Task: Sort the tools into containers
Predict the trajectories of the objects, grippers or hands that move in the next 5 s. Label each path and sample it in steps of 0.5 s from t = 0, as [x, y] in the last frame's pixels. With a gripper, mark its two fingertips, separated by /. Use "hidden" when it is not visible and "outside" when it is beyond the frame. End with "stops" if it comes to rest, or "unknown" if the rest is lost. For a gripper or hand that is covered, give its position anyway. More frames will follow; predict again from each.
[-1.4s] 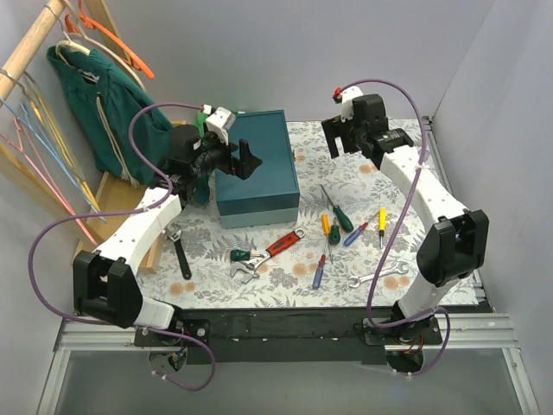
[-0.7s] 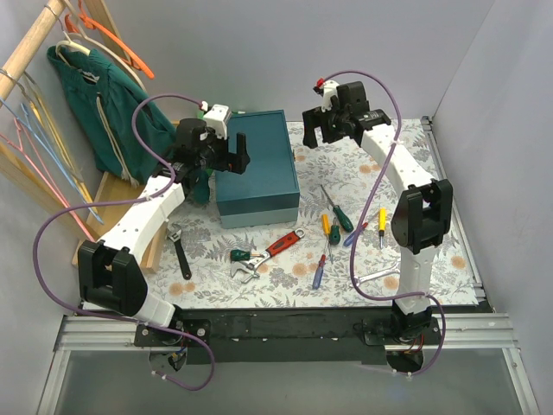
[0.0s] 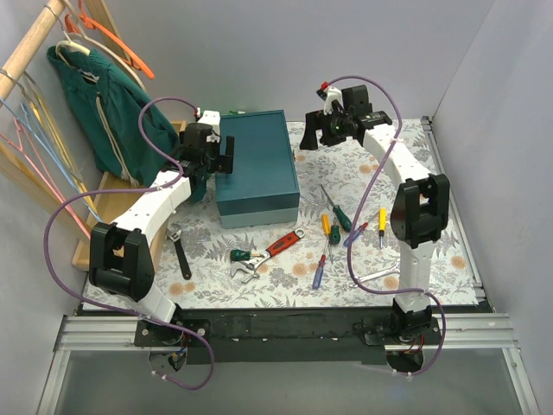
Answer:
small yellow screwdriver: [382, 227] [382, 227] [382, 227] [382, 227] [382, 227] [381, 221] [375, 180] [369, 138] [330, 131] [318, 155] [318, 160]
dark green garment on hanger: [124, 124] [124, 123] [124, 122] [126, 118] [129, 113] [126, 117] [125, 119] [124, 122] stops
robot's left gripper: [195, 158]/[226, 161] [193, 157]/[224, 160] [193, 151]/[224, 154] [196, 137]/[226, 139] [206, 112]/[234, 115] [213, 126]/[243, 131] [245, 140]/[274, 150] [241, 160]/[270, 169] [239, 163]/[269, 170] [237, 156]/[267, 161] [236, 156]/[266, 162]
robot's right gripper: [300, 147]/[319, 142] [292, 158]/[310, 153] [296, 158]/[316, 155] [324, 155]/[345, 152] [331, 149]/[352, 145] [372, 177]/[395, 175] [373, 213]/[393, 213] [384, 228]/[389, 229] [393, 131]/[396, 131] [311, 147]/[314, 147] [330, 154]/[343, 152]

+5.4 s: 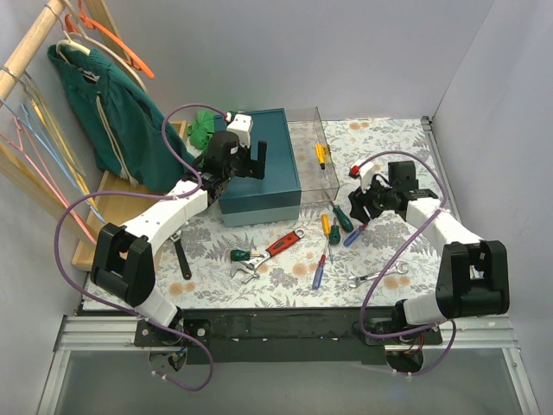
long green screwdriver: [337, 209] [337, 209] [351, 190] [361, 145] [320, 150] [305, 165] [302, 169] stops
blue and red screwdriver: [360, 230] [360, 230] [361, 231] [361, 231] [359, 230] [359, 230] [359, 230] [360, 233] [366, 200] [351, 149] [331, 152]
robot's right gripper: [350, 214]/[361, 202] [343, 223]/[352, 213] [352, 224]/[357, 219] [375, 170]/[382, 169] [320, 152]/[324, 153] [336, 149]/[345, 148] [365, 223]/[364, 209] [357, 244]/[351, 232] [360, 240]/[360, 240] [348, 128]/[349, 127] [312, 134]/[314, 135]

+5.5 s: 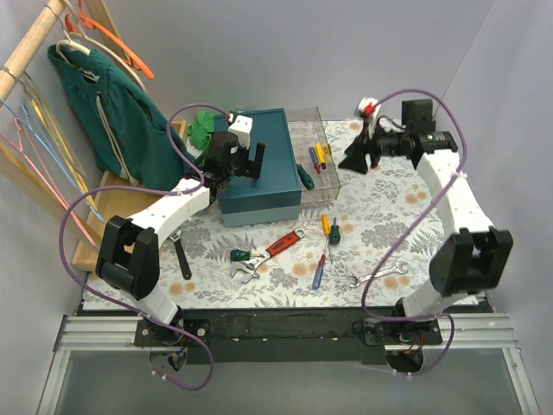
blue and red screwdriver: [321, 265] [321, 265] [320, 265] [316, 241] [310, 168] [310, 134] [309, 143] [307, 154] stops
stubby green screwdriver: [334, 232] [334, 232] hidden hidden [343, 233] [343, 233] [343, 233] [343, 233] [343, 233] [355, 226] [349, 182]
robot's left gripper: [229, 154]/[258, 162] [231, 156]/[261, 163] [218, 152]/[250, 159] [216, 156]/[247, 163] [224, 160]/[254, 165] [225, 144]/[255, 151] [224, 144]/[254, 152] [228, 145]/[258, 151] stops
robot's right gripper: [337, 165]/[343, 153] [334, 257]/[324, 243] [327, 271]/[315, 262] [318, 261]/[315, 259] [301, 168]/[301, 164] [309, 128]/[311, 128] [329, 132]/[336, 128] [352, 228]/[358, 210] [342, 239]/[347, 223] [354, 241]/[356, 232] [358, 177]/[365, 168]

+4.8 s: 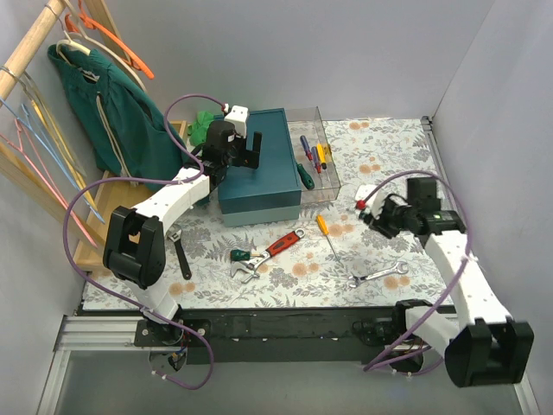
stubby green screwdriver: [368, 218] [328, 140] [301, 159] [300, 159] stops
long orange-yellow screwdriver: [327, 237] [327, 237] [327, 237] [327, 237] [327, 237] [327, 237] [327, 237] [327, 237] [327, 237] [325, 235] [324, 198]
robot's left gripper: [228, 147]/[258, 153] [230, 146]/[259, 152] [229, 145]/[259, 151] [230, 147]/[259, 152] [224, 153]/[254, 158] [220, 155]/[250, 159] [216, 158]/[246, 162] [216, 160]/[247, 163] [212, 164]/[243, 167] [207, 164]/[238, 166] [210, 154]/[241, 156]
robot's right gripper: [369, 226]/[373, 216] [332, 152]/[338, 146] [321, 151]/[336, 144] [327, 239]/[333, 222] [313, 235]/[323, 224] [317, 234]/[328, 223] [316, 232]/[328, 221] [324, 232]/[338, 222] [322, 239]/[334, 231] [325, 235]/[325, 235] [323, 197]/[323, 197]

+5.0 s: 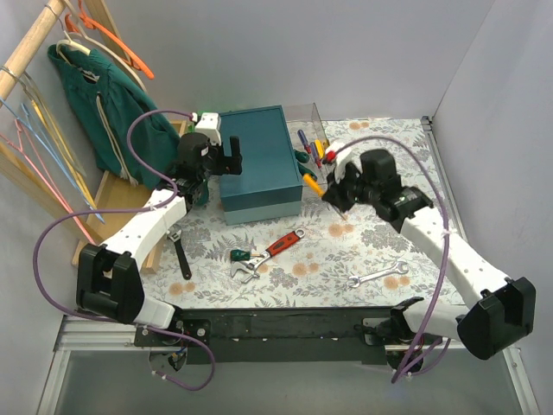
long orange-yellow screwdriver: [324, 195] [320, 138] [316, 156] [311, 155] stops
stubby green screwdriver with orange cap: [245, 255] [245, 255] [245, 255] [245, 255] [245, 255] [247, 251] [266, 221] [300, 168] [309, 154] stops
robot's left gripper: [210, 154]/[241, 156] [206, 167]/[237, 177] [219, 196]/[234, 217] [235, 242]/[236, 261] [241, 243]/[241, 260] [240, 250]/[241, 259] [258, 223]/[257, 234] [302, 153]/[308, 158] [301, 145]/[320, 139] [284, 133]/[306, 143] [249, 168]/[256, 171]
robot's right gripper: [323, 197]/[323, 197] [317, 135]/[317, 135] [311, 136]/[325, 132] [336, 156]/[353, 150] [348, 161]/[366, 156] [351, 167]/[369, 163] [353, 167]/[370, 163] [355, 167]/[372, 164] [359, 166]/[377, 163] [360, 172]/[377, 169] [356, 155]/[365, 154]

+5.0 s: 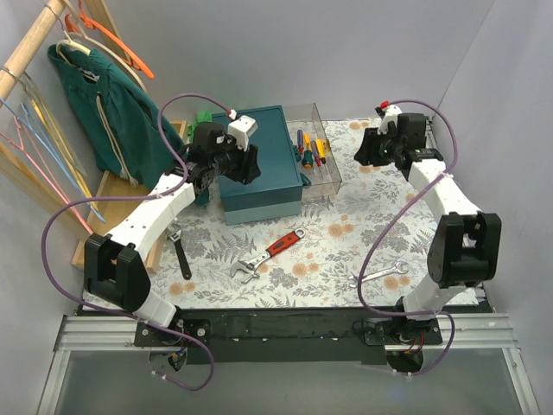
teal drawer box: [257, 164] [257, 164] [257, 164] [257, 164] [257, 164] [258, 164] [264, 162] [270, 160] stops
clear plastic drawer: [296, 152] [296, 152] [296, 152] [295, 152] [290, 153] [270, 155] hidden hidden hidden hidden hidden
small yellow screwdriver: [321, 155] [321, 155] [321, 155] [320, 155] [315, 155] [298, 157] hidden hidden hidden hidden hidden
robot's left gripper: [249, 166]/[259, 172] [240, 164]/[242, 165] [228, 149]/[229, 150] [212, 158]/[214, 159] [215, 161]/[216, 162] [216, 161]/[217, 161] [222, 157]/[224, 157] [212, 145]/[227, 148] [221, 132]/[241, 137] [234, 150]/[251, 155] [234, 144]/[251, 149]
robot's right gripper: [356, 157]/[366, 156] [347, 142]/[347, 142] [335, 147]/[335, 147] [325, 149]/[325, 149] [322, 150]/[322, 150] [301, 157]/[301, 157] [298, 160]/[298, 160] [314, 162]/[321, 163] [305, 158]/[314, 160] [306, 160]/[315, 161] [339, 160]/[347, 161]

